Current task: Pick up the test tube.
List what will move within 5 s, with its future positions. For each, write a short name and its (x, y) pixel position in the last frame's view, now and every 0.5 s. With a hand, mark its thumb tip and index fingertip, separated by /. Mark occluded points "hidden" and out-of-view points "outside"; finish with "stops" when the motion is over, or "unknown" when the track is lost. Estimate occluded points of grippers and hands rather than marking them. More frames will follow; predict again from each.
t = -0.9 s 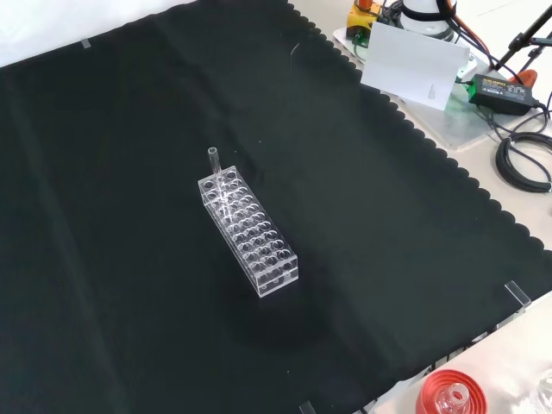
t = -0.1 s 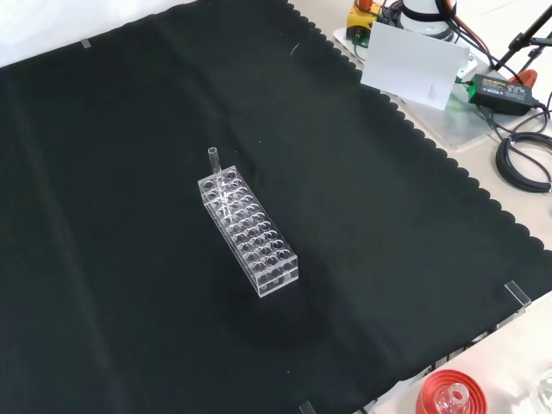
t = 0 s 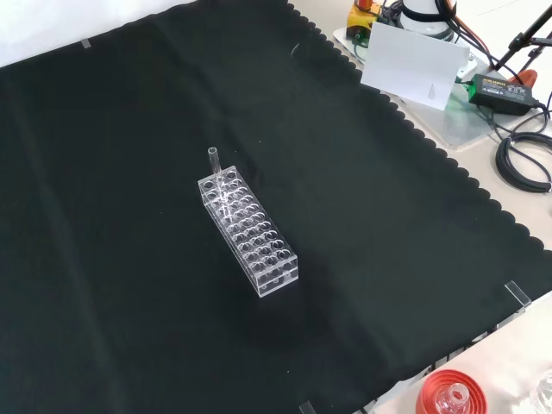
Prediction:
white robot hand: outside outside (246, 18)/(182, 10) (240, 58)/(179, 63) (236, 96)/(179, 111) (233, 129)/(183, 149) (229, 145)/(186, 165) (232, 146)/(197, 163) (233, 149)/(205, 164) (231, 153)/(208, 165) (225, 156)/(210, 164)

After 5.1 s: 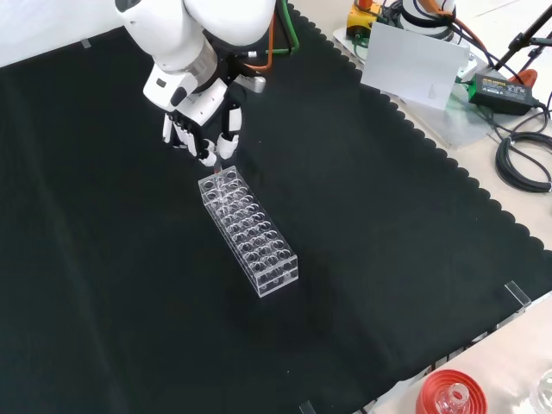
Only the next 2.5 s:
clear glass test tube: (219, 180) (218, 174) (217, 168) (216, 162) (212, 154) (202, 132)
white robot hand: (223, 156)/(210, 164) (222, 151)/(210, 159) (220, 146)/(209, 153) (218, 140)/(208, 148) (215, 133)/(204, 140) (210, 110)/(198, 117)

